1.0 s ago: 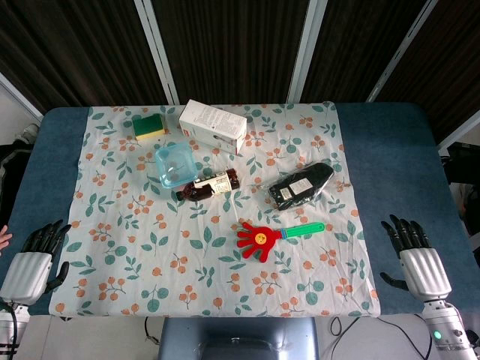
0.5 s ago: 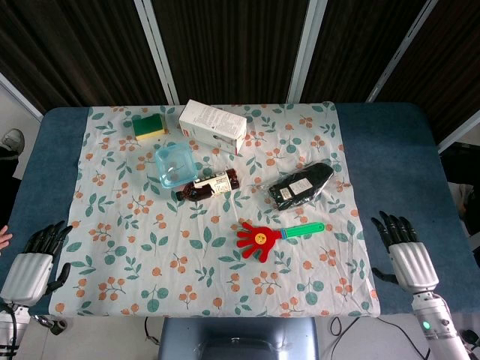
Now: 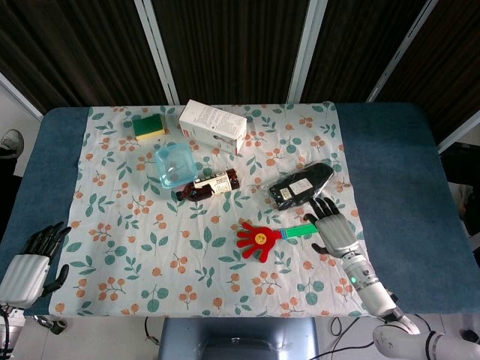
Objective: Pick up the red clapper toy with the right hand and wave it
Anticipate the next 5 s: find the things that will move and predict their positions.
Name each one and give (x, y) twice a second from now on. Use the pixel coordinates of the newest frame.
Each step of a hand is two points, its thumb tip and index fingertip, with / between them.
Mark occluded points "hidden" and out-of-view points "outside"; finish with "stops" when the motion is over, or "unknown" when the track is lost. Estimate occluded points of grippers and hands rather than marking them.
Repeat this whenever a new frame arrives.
red hand-shaped clapper toy with green handle: (275, 237) (275, 237) (273, 239) (272, 240) (267, 241) (259, 243) (259, 236) (264, 228) (258, 236) (263, 231) (279, 216)
black item in clear plastic wrap: (300, 186) (300, 186) (299, 186) (299, 187) (296, 192) stops
right robot hand: (312, 245)/(305, 218) (291, 240)/(287, 224) (288, 238)/(285, 228) (286, 237)/(284, 229) (283, 239)/(280, 231) (276, 243)/(273, 234) (276, 242)/(275, 231) (280, 238)/(282, 227) (277, 243)/(278, 232) (281, 239)/(283, 227) (290, 232)/(293, 218)

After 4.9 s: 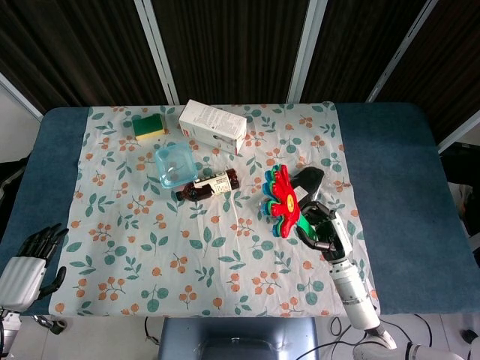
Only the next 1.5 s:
red hand-shaped clapper toy with green handle: (289, 209) (249, 240) (247, 251) (251, 252)
right robot hand: (297, 228)/(301, 213) (266, 245)/(266, 234) (267, 254)/(264, 236) (281, 262)/(270, 215)

